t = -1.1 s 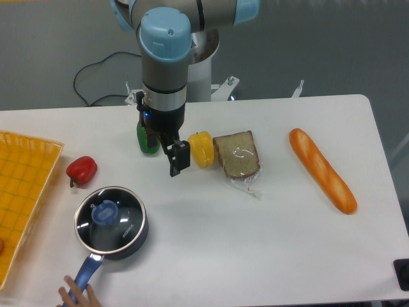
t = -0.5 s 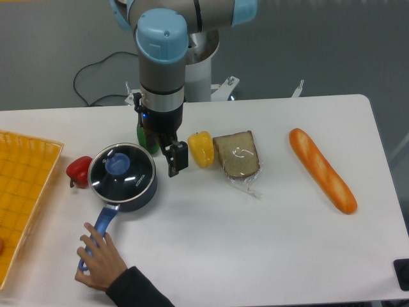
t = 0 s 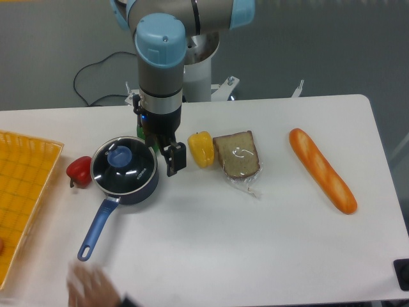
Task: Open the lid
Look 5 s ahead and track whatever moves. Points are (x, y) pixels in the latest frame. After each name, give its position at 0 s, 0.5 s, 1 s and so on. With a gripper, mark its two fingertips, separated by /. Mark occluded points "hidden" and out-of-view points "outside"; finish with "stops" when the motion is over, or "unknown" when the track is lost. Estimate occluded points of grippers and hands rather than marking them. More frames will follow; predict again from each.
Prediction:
gripper: (172, 174)/(151, 147) (171, 173)/(151, 146) (166, 174)/(145, 147) (164, 172)/(140, 148) (149, 174)/(126, 151) (140, 170)/(120, 146) (137, 169)/(115, 147) (135, 168)/(113, 147) (135, 169)/(113, 148) (132, 171)/(110, 150) (131, 170)/(110, 149)

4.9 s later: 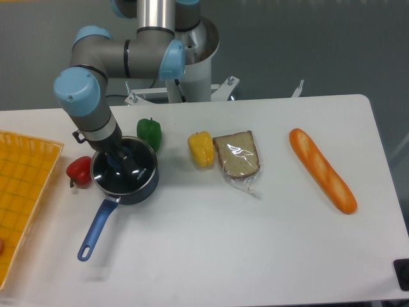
glass lid with blue knob: (124, 165) (124, 165) (124, 165) (124, 165) (124, 165) (124, 165) (122, 163) (122, 164) (122, 165) (133, 168) (158, 171)
gripper: (131, 171)/(110, 149) (129, 170)/(109, 148) (126, 171)/(107, 148) (127, 170)/(107, 146) (127, 169)/(108, 145) (128, 168)/(108, 145) (127, 167)/(112, 149) (125, 167)/(113, 152) (126, 168)/(113, 154) (137, 170)/(125, 154) (165, 174)/(154, 157)

